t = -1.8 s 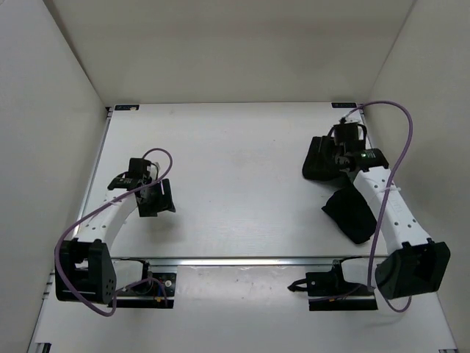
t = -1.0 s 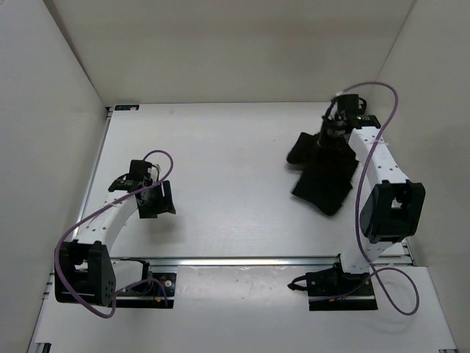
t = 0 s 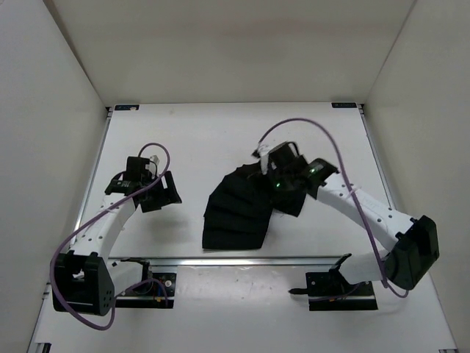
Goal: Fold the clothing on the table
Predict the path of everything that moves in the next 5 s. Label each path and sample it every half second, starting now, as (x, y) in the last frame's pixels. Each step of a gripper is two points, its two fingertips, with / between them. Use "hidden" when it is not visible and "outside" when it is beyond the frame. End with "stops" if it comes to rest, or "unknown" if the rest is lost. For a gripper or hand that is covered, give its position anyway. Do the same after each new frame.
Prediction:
black pleated skirt: (246, 206) (250, 202) (246, 196) (248, 199) (251, 203) (249, 207) (246, 201) (234, 156) (243, 169) (250, 184) (248, 183)
left gripper: (181, 202)/(160, 210) (176, 200)/(155, 210) (164, 191)/(144, 202) (178, 195)/(158, 206) (193, 200)/(173, 211) (203, 192)/(187, 206) (206, 183)/(200, 189) (202, 147)/(199, 151) (197, 176)/(186, 186) (202, 210)/(190, 221) (210, 222)/(206, 226)
right gripper: (258, 181)/(270, 200) (232, 216)/(239, 223) (218, 214)/(222, 217) (242, 197)/(246, 207) (267, 181)/(271, 198) (247, 200)/(254, 214) (236, 203)/(242, 209) (255, 155)/(257, 159) (288, 164)/(291, 188) (299, 203)/(306, 219) (300, 218)/(304, 222)

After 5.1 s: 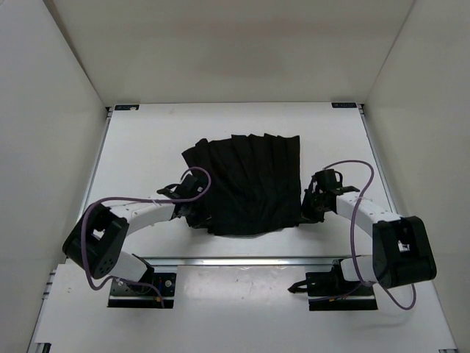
black pleated skirt: (248, 183) (251, 143) (233, 148) (238, 136) (232, 140) (236, 160) (241, 181) (248, 168) (252, 163) (257, 172) (262, 180)
left gripper: (211, 223)/(209, 226) (205, 146)/(203, 149) (199, 123)/(197, 126) (204, 102)/(202, 105) (199, 171)/(197, 174) (200, 184)/(198, 187) (201, 196)/(199, 199) (201, 168)/(198, 174) (198, 163)/(192, 176) (207, 178)/(202, 187) (215, 194)/(212, 199)
right gripper: (300, 218)/(303, 221) (305, 147)/(307, 150) (303, 133)/(304, 136) (288, 100)/(290, 103) (293, 158)/(295, 161) (294, 176)/(296, 179) (295, 193)/(297, 196) (295, 166)/(305, 173) (306, 161)/(318, 173) (308, 163)/(316, 171) (310, 166)/(314, 169)

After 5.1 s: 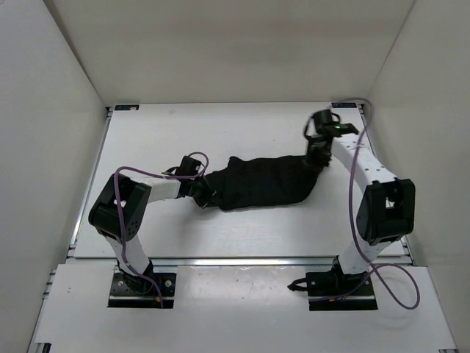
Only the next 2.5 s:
black pleated skirt: (263, 182) (248, 183) (242, 183) stops
left gripper: (217, 197)/(214, 201) (217, 197)/(214, 201) (216, 196)/(213, 201) (209, 197)/(204, 203) (196, 198)/(189, 206) (179, 195)/(172, 204)
right gripper: (310, 166)/(314, 168) (249, 179)/(252, 180) (228, 187)/(232, 189) (222, 194)/(226, 195) (219, 195)/(224, 198) (212, 172)/(226, 187)

